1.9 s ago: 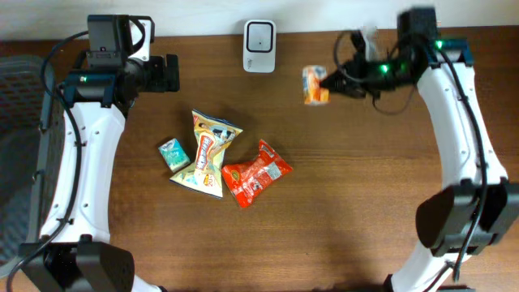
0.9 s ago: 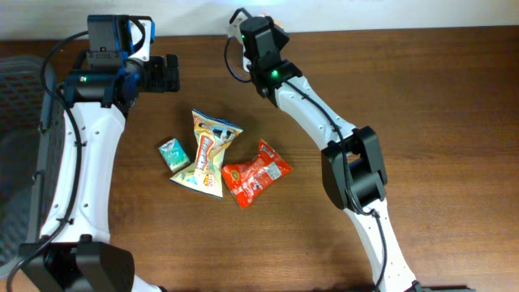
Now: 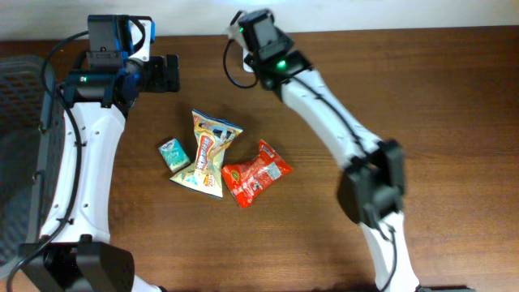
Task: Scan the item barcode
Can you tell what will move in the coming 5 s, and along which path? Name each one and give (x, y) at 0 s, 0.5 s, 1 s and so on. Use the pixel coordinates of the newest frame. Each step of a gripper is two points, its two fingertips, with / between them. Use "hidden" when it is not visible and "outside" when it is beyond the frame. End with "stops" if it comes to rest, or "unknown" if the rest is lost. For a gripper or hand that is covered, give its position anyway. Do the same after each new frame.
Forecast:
small orange tissue pack: hidden (404, 109) hidden hidden (419, 156) stops
red snack bag: (256, 174) (256, 174) (256, 174) (256, 174) (256, 174) (257, 179) (283, 176) (297, 171) (295, 169) (293, 165) (293, 165)
robot's right gripper: (269, 40)/(269, 39) (399, 94)/(400, 94) (406, 136)/(425, 145) (329, 113)/(351, 118) (234, 146)/(250, 145) (234, 171)/(237, 171) (281, 158)/(292, 159) (324, 153)/(342, 154) (296, 146)/(315, 146) (296, 135)/(316, 135) (319, 137)/(349, 152)

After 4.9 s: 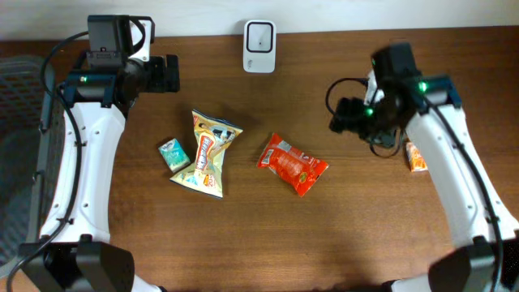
red snack bag: (293, 165) (293, 165) (269, 161) (250, 159) (250, 159) (259, 157) (274, 154) (287, 126) (289, 79) (292, 32) (277, 10)
large yellow snack bag: (207, 154) (207, 154) (207, 154) (200, 154) (200, 154) (198, 154) stops
robot's right gripper: (330, 125)/(360, 136) (301, 160)/(327, 182) (292, 156)/(297, 160) (279, 151)/(293, 157) (267, 148)/(281, 154) (244, 156)/(254, 161) (265, 156)/(266, 156) (303, 120)/(303, 120) (329, 98)/(329, 98) (318, 35)/(319, 35) (275, 8)/(276, 8)

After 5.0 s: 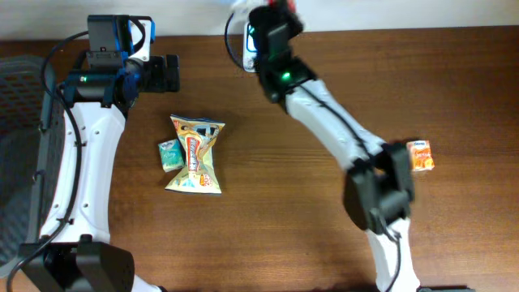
red snack bag: (277, 10) (256, 34) (255, 30) (306, 55) (356, 79) (391, 105) (401, 131) (405, 141) stops
large yellow snack bag: (195, 155) (195, 155) (195, 155) (195, 155) (195, 155) (195, 155) (195, 155) (195, 155) (195, 155) (203, 157) (222, 157)
robot's right gripper: (275, 8)/(276, 8) (255, 33)/(255, 32) (254, 27)/(254, 27) (257, 21)/(257, 21) (337, 43)/(337, 43) (410, 105)/(410, 105) (406, 121)/(429, 134) (294, 97)/(324, 98) (205, 143)/(228, 132) (188, 155)/(209, 148) (240, 157)/(240, 157)

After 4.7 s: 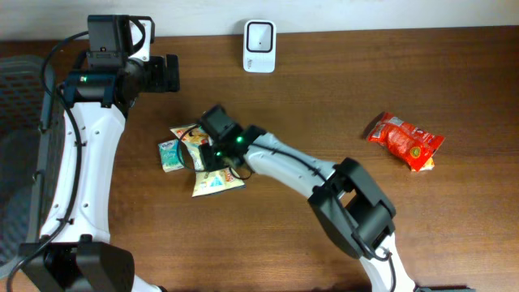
large yellow snack bag: (208, 158) (231, 156) (254, 153) (274, 151) (283, 151) (288, 151) (289, 151) (284, 151) (270, 147) (274, 147) (279, 147)
robot's right gripper: (209, 160)/(211, 159) (248, 159)/(248, 159) (263, 132)/(263, 132) (278, 158)/(282, 156) (273, 127)/(290, 118) (249, 133)/(275, 109) (269, 144)/(290, 127) (273, 140)/(274, 140) (256, 132)/(256, 132) (264, 135)/(264, 134) (263, 116)/(263, 116)

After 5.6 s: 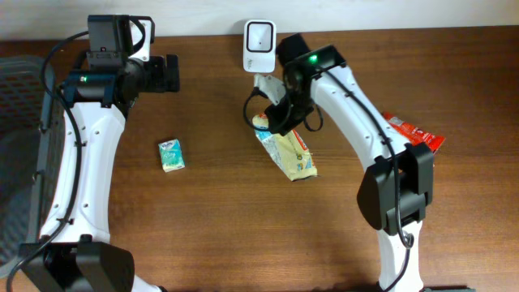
large yellow snack bag: (285, 146) (289, 149) (288, 149) (284, 147) (271, 146) (280, 147) (266, 160) (246, 170) (241, 173) (235, 176) (243, 177)
robot's right gripper: (273, 130)/(273, 130) (277, 132)/(293, 120) (296, 120)/(325, 113) (297, 148)/(311, 144) (276, 158)/(276, 158) (303, 134)/(303, 134) (275, 166)/(276, 166) (274, 157)/(274, 157) (272, 148)/(291, 138) (238, 165)/(255, 151) (232, 152)/(254, 141)

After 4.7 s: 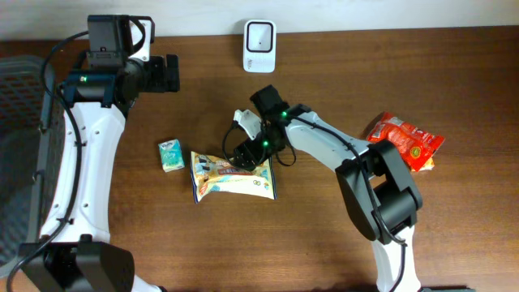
large yellow snack bag: (233, 177) (250, 176) (267, 176) (283, 162) (289, 152) (289, 152) (289, 154) (298, 149) (265, 118) stops
robot's left gripper: (130, 67)/(175, 68) (130, 67)/(175, 68) (130, 67)/(175, 68) (130, 67)/(175, 68) (175, 81)/(202, 82) (239, 135)/(249, 134) (257, 141)/(276, 140) (272, 143)/(272, 143) (238, 109)/(238, 109) (238, 114)/(238, 114) (235, 113)/(235, 113)
robot's right gripper: (238, 165)/(257, 150) (204, 171)/(225, 158) (214, 208)/(235, 191) (273, 127)/(299, 117) (325, 135)/(348, 138) (321, 134)/(343, 137) (320, 134)/(342, 136) (320, 135)/(342, 137) (317, 134)/(339, 135) (298, 128)/(316, 126) (286, 125)/(287, 125)

